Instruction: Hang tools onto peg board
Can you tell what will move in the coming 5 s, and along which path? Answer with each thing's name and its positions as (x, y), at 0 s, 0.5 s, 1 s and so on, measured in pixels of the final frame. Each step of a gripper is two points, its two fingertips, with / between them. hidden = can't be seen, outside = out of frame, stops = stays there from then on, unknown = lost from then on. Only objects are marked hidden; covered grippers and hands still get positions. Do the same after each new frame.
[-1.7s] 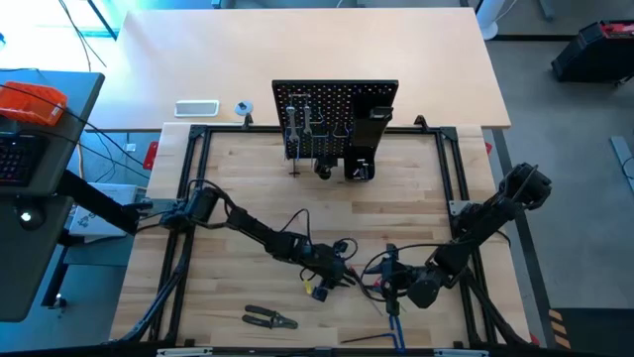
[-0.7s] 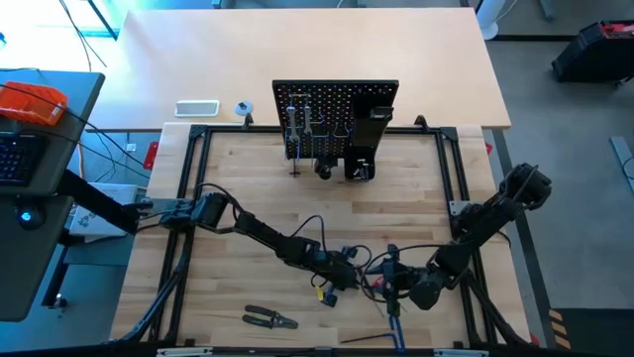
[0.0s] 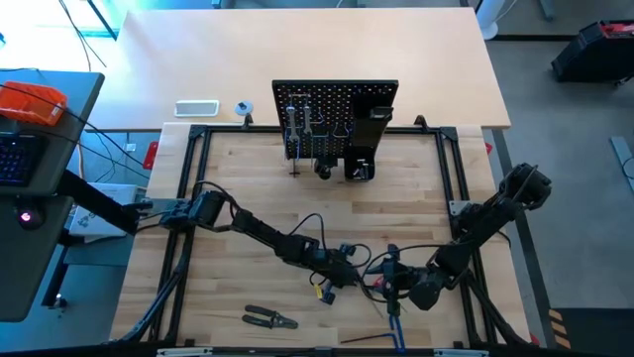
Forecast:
small blue screwdriver: hidden hidden hidden hidden hidden hidden hidden hidden (343, 247) (331, 231) (319, 221)
robot's left gripper: (356, 281)/(356, 282) (353, 276)/(351, 281) (349, 273)/(345, 284) (338, 271)/(334, 280) (337, 273)/(336, 274) (339, 275)/(339, 275) (339, 275)/(339, 275) (345, 273)/(345, 273) (338, 253)/(338, 254) (324, 226)/(324, 227) (303, 213)/(303, 213)
robot's right gripper: (363, 286)/(364, 273) (364, 286)/(364, 274) (365, 288)/(366, 276) (365, 287)/(366, 274) (365, 286)/(366, 274) (365, 286)/(366, 274) (365, 285)/(366, 272) (366, 282)/(366, 269) (377, 274)/(377, 260) (389, 270)/(389, 255) (399, 258)/(400, 243)

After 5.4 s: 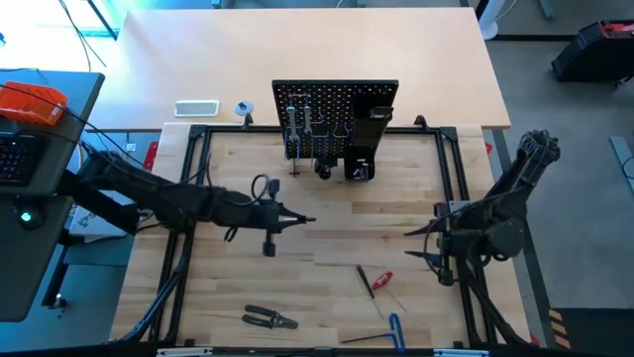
small blue screwdriver: (312, 220) (318, 226) (328, 229) (329, 228) (329, 229) (329, 229) (329, 229) (340, 219) (355, 205) hidden hidden
robot's left gripper: (306, 218)/(306, 219) (314, 226)/(314, 227) (326, 230)/(326, 231) (328, 230)/(328, 230) (328, 229)/(328, 230) (328, 230)/(328, 231) (328, 230)/(328, 232) (325, 217)/(326, 229) (316, 223)/(317, 235) (314, 236)/(314, 249) (312, 240)/(312, 253)
robot's right gripper: (405, 251)/(404, 236) (393, 240)/(392, 224) (361, 240)/(360, 224) (344, 236)/(344, 221) (330, 237)/(329, 222) (322, 236)/(322, 224) (322, 230)/(322, 228) (338, 220)/(338, 217) (351, 190)/(352, 189) (353, 169)/(353, 167) (350, 165)/(351, 164)

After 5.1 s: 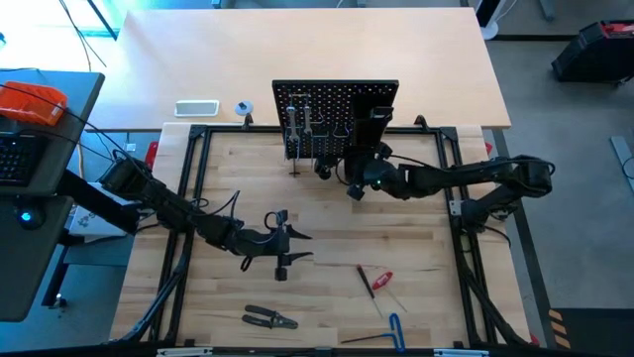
black screwdriver with red cap: (369, 288) (369, 288) (369, 288) (369, 288) hidden hidden hidden (376, 291) (390, 304) stops
red T-handle hex key: (387, 288) (387, 288) (387, 288) (387, 288) hidden hidden hidden (404, 276) stops
robot's left gripper: (312, 240)/(312, 253) (312, 240)/(312, 253) (312, 240)/(312, 253) (308, 245)/(308, 258) (303, 256)/(302, 269) (303, 256)/(302, 269) (303, 254)/(303, 267) stops
robot's right gripper: (351, 164)/(352, 162) (351, 163)/(353, 161) (349, 167)/(353, 160) (355, 194)/(359, 185) (361, 249)/(363, 239) (359, 270)/(361, 261) (358, 271)/(359, 268) (355, 269)/(355, 268) (384, 313)/(382, 298) (396, 316)/(394, 300) (391, 307)/(390, 300)

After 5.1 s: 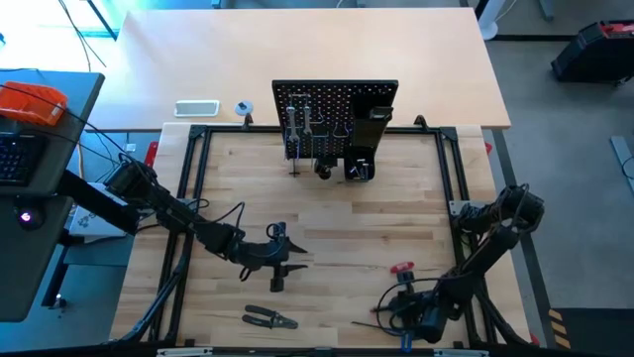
black screwdriver with red cap: (392, 306) (382, 291) (368, 273) (352, 258) (341, 247) (334, 237) (332, 232) (330, 229) (330, 229) (330, 228) (336, 226)
red T-handle hex key: (405, 275) (400, 262) (397, 256) stops
robot's left gripper: (308, 253)/(307, 266) (313, 252)/(313, 265) (319, 244)/(319, 258) (322, 237)/(322, 251) (323, 229)/(323, 244) (326, 223)/(326, 238) (327, 223)/(327, 235) (327, 223)/(327, 232) (329, 226)/(329, 230) (329, 228)/(329, 232) (334, 226)/(334, 230)
robot's right gripper: (390, 304)/(390, 302) (380, 289)/(380, 288) (370, 270)/(371, 269) (352, 257)/(352, 255) (338, 244)/(338, 243) (332, 237)/(332, 236) (331, 232)/(331, 231) (330, 230)/(330, 228) (329, 229)/(330, 228) (332, 231)/(333, 227) (346, 231)/(351, 221)

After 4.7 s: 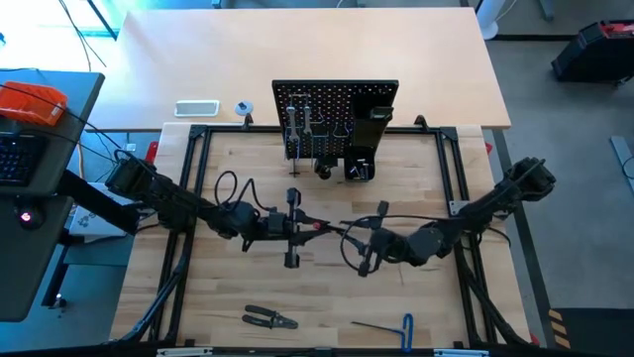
black screwdriver with red cap: (330, 228) (340, 224) (342, 190) (332, 140) (333, 108) (343, 98) (348, 100) (350, 101) (352, 109) stops
robot's left gripper: (329, 227)/(329, 231) (339, 224)/(339, 228) (346, 189)/(347, 193) (334, 130)/(336, 134) (336, 89)/(337, 93) (350, 88)/(351, 92) (355, 90)/(356, 94) (356, 91)/(358, 96) (355, 89)/(359, 101) (338, 93)/(344, 110) (295, 154)/(296, 170)
robot's right gripper: (337, 230)/(339, 222) (356, 231)/(361, 222) (371, 241)/(376, 233) (372, 247)/(378, 238) (371, 249)/(376, 240) (371, 249)/(376, 240) (371, 249)/(376, 240) (371, 249)/(376, 240) (371, 249)/(376, 240) (370, 252)/(375, 243) (369, 260)/(372, 251)

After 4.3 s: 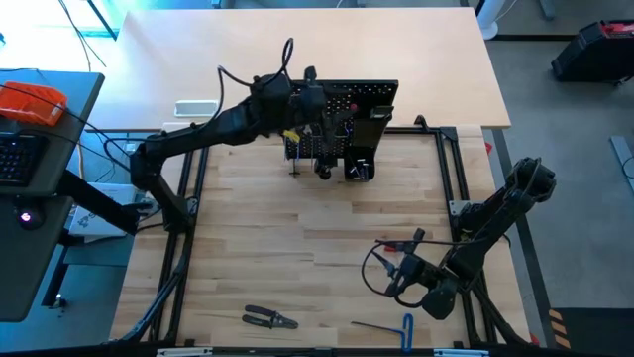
black wire stripper pliers: (269, 318) (269, 318) (269, 318) (271, 317) (278, 309) (285, 302) (292, 293) (298, 282) (302, 276) stops
robot's left gripper: (353, 92)/(358, 108) (312, 120)/(315, 137) (284, 205)/(282, 220) (276, 272)/(273, 287) (257, 301)/(255, 316) (265, 306)/(264, 321) (280, 278)/(281, 292) (289, 266)/(289, 279) (292, 270)/(290, 283) (294, 270)/(291, 280) (296, 277)/(295, 280)
robot's right gripper: (371, 250)/(376, 241) (370, 254)/(374, 245) (368, 263)/(371, 254) (367, 271)/(369, 261) (358, 262)/(360, 253) stops

